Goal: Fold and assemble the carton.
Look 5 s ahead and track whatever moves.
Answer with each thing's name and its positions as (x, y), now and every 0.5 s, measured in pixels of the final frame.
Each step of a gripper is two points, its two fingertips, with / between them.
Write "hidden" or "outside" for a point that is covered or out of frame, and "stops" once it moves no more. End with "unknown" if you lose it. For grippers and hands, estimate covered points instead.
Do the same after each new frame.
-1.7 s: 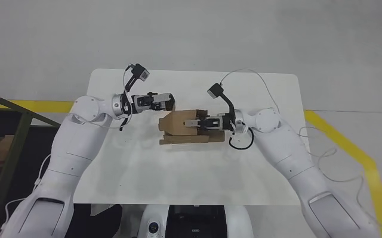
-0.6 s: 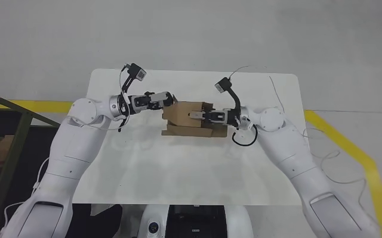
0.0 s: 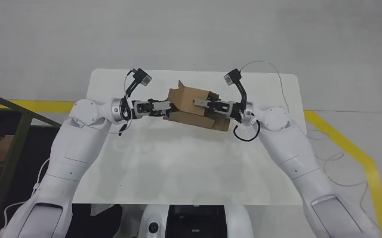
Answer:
brown cardboard carton: (195, 107) (196, 103) (196, 99) (194, 96) (194, 97) (196, 102) (198, 108) (201, 114) stops
robot's left gripper: (176, 108)/(170, 105) (178, 114)/(172, 111) (184, 116)/(179, 114) (185, 114)/(181, 111) (183, 114)/(180, 113) (173, 108)/(164, 105) (155, 90)/(140, 94) (155, 89)/(142, 95) (146, 78)/(145, 93) (156, 78)/(160, 104) (155, 80)/(165, 109)
robot's right gripper: (193, 101)/(193, 101) (196, 95)/(196, 95) (193, 94)/(193, 94) (189, 98)/(189, 98) (185, 99)/(185, 99) (194, 94)/(194, 94) (196, 106)/(196, 106) (199, 111)/(199, 111) stops

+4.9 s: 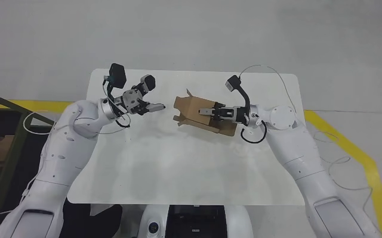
brown cardboard carton: (202, 115) (202, 115) (202, 115) (209, 119) (215, 123) (214, 119) (212, 116) (210, 116) (207, 117) (204, 119) (202, 120)
robot's left gripper: (154, 79)/(164, 108) (155, 80)/(165, 110) (155, 80)/(165, 110) (156, 85)/(167, 120) (167, 102)/(169, 140) (170, 104)/(169, 143) (174, 119)/(171, 155) (187, 128)/(177, 165) stops
robot's right gripper: (199, 111)/(199, 111) (199, 111)/(199, 111) (199, 111)/(199, 111) (212, 115)/(212, 115) (211, 122)/(211, 122) (210, 119)/(210, 119) (210, 113)/(210, 113) (204, 113)/(204, 113) (202, 116)/(202, 116) (201, 117)/(201, 117) (199, 119)/(199, 119)

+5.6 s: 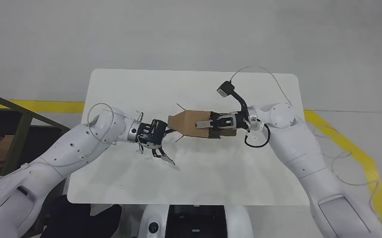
brown cardboard carton: (199, 124) (198, 125) (197, 126) (197, 126) (197, 127) (197, 128) (196, 129) (196, 130) (195, 132) stops
robot's left gripper: (186, 127)/(174, 166) (186, 122)/(175, 163) (186, 121)/(178, 158) (184, 123)/(180, 147) (183, 122)/(181, 140) (183, 117)/(181, 136) (185, 119)/(183, 137) (186, 121)/(185, 140) (178, 114)/(178, 133) (164, 92)/(168, 119) (166, 84)/(171, 118)
robot's right gripper: (195, 125)/(195, 125) (195, 126)/(195, 126) (194, 127)/(194, 127) (194, 127)/(194, 127) (194, 128)/(194, 128) (194, 129)/(194, 129) (193, 130)/(193, 130) (193, 129)/(193, 129) (194, 129)/(194, 129) (192, 136)/(192, 136) (189, 140)/(189, 140)

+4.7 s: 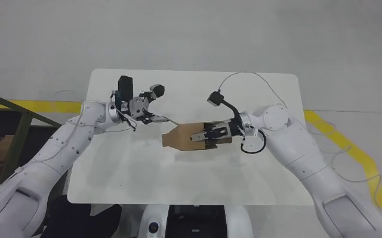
brown cardboard carton: (194, 136) (194, 134) (194, 133) (195, 131) (194, 134) (194, 134) (199, 128) (200, 123) (197, 124) (199, 122) (201, 119)
robot's left gripper: (164, 87)/(168, 122) (165, 81)/(171, 114) (172, 88)/(177, 121) (176, 95)/(178, 130) (179, 95)/(180, 130) (178, 94)/(180, 130) (169, 94)/(171, 129) (176, 102)/(175, 139) (181, 98)/(181, 134) (183, 98)/(183, 135) (172, 92)/(174, 129)
robot's right gripper: (190, 139)/(190, 138) (189, 141)/(189, 141) (190, 136)/(190, 136) (191, 134)/(191, 134) (191, 136)/(191, 136) (190, 137)/(190, 137) (196, 130)/(196, 130) (197, 125)/(197, 125) (193, 126)/(193, 126) (192, 127)/(192, 127) (196, 124)/(196, 124)

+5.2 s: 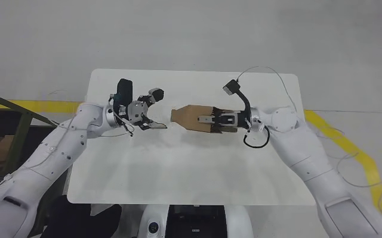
brown cardboard carton: (201, 118) (196, 118) (194, 118) (193, 120) (194, 121) (192, 122) (193, 124) (193, 124) (194, 125) stops
robot's left gripper: (163, 91)/(166, 129) (160, 88)/(165, 128) (162, 84)/(172, 119) (156, 82)/(164, 116) (164, 88)/(171, 121) (160, 81)/(167, 113) (164, 84)/(170, 115) (166, 86)/(171, 116) (167, 90)/(171, 121) (173, 92)/(176, 125) (176, 93)/(177, 127)
robot's right gripper: (198, 119)/(198, 119) (192, 118)/(192, 118) (190, 119)/(190, 119) (188, 121)/(188, 121) (186, 122)/(186, 122) (185, 124)/(185, 124) (183, 127)/(183, 126) (184, 126)/(184, 126) (185, 127)/(185, 127) stops

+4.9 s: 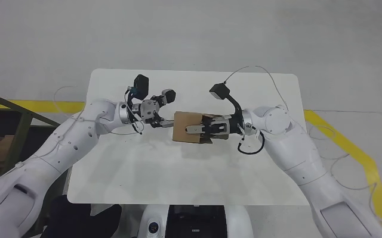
robot's left gripper: (175, 93)/(177, 127) (178, 94)/(179, 129) (179, 95)/(180, 131) (181, 96)/(181, 132) (181, 99)/(180, 134) (182, 103)/(179, 138) (174, 100)/(171, 135) (174, 98)/(172, 131) (180, 98)/(178, 131) stops

